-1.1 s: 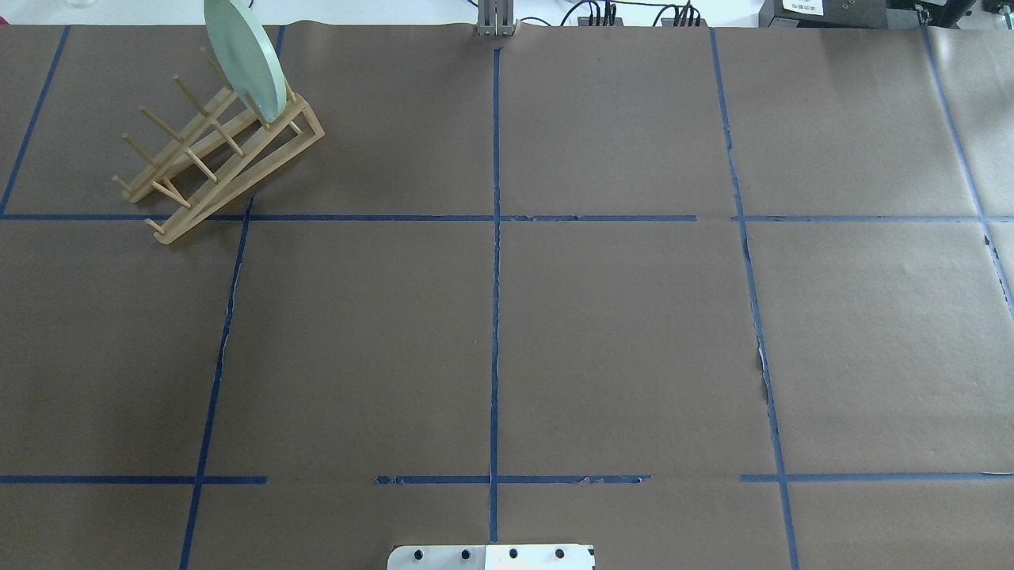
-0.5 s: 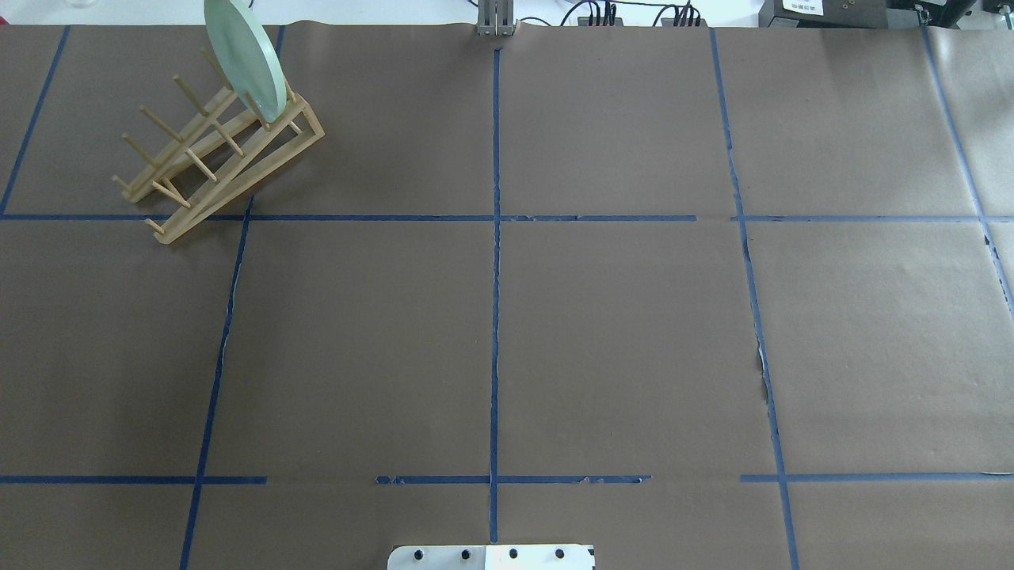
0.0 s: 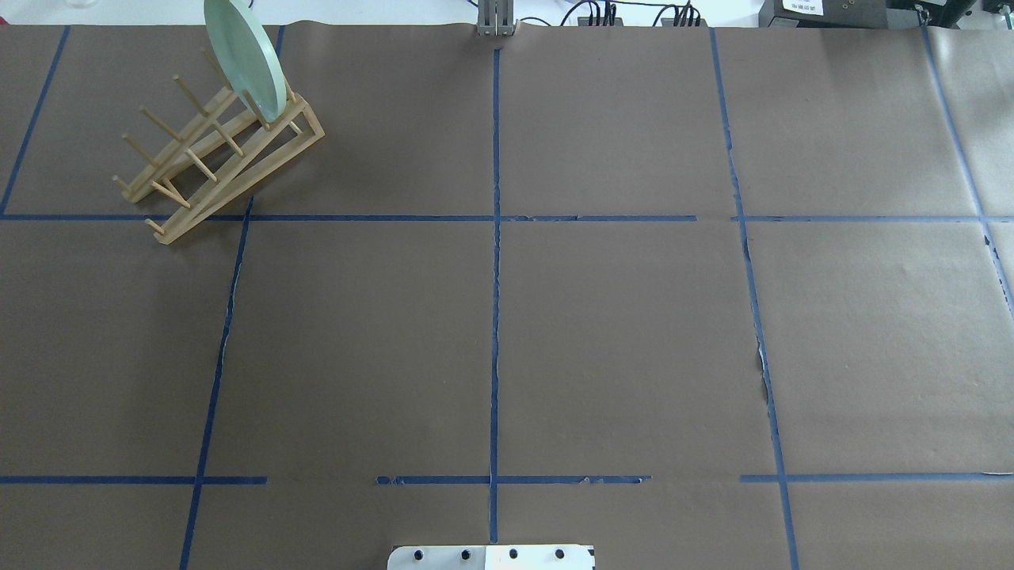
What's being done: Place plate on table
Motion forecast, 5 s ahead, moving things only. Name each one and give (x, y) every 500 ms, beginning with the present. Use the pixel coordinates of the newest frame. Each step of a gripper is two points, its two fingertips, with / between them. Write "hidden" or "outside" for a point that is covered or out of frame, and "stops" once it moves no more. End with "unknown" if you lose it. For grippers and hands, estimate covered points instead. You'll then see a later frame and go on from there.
pale green plate: (246, 52) (246, 52) (246, 52) (246, 52) (246, 52) (246, 52) (246, 48) (246, 44) (257, 35) (274, 24) (320, 95)
robot's left gripper: outside outside/(3, 15) (73, 17)/outside (198, 32)/outside (229, 46)/outside (224, 25)/outside (222, 14)/outside outside outside outside (358, 33)/(359, 32)

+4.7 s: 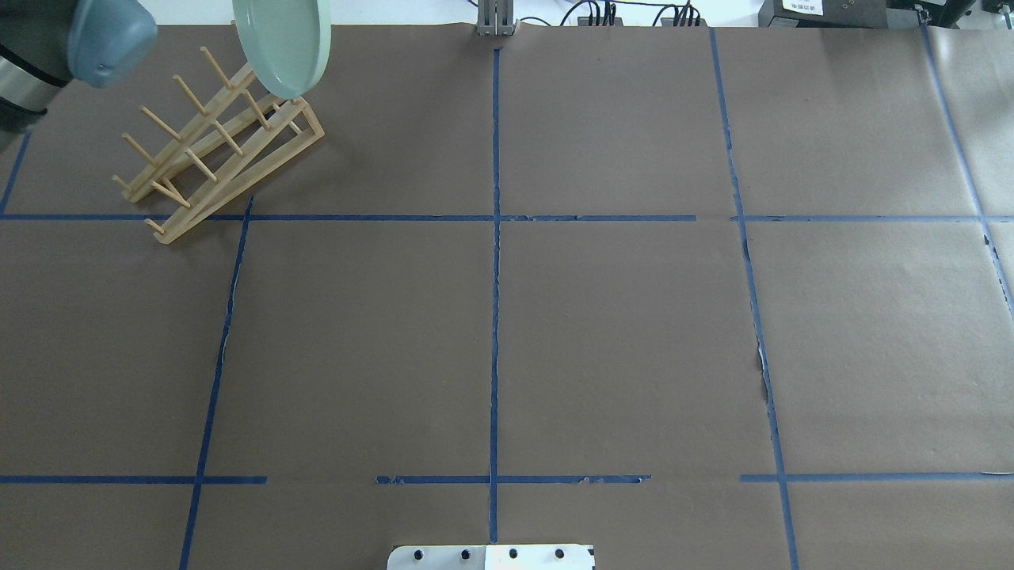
pale green plate: (282, 19) (352, 160) (356, 307) (349, 338) stops
robot's left gripper: outside (396, 155)/(397, 154) (410, 283)/(411, 282) (403, 311)/(404, 311) (383, 312)/(415, 302) (297, 188)/(367, 181) (61, 78)/(134, 95) outside outside outside outside

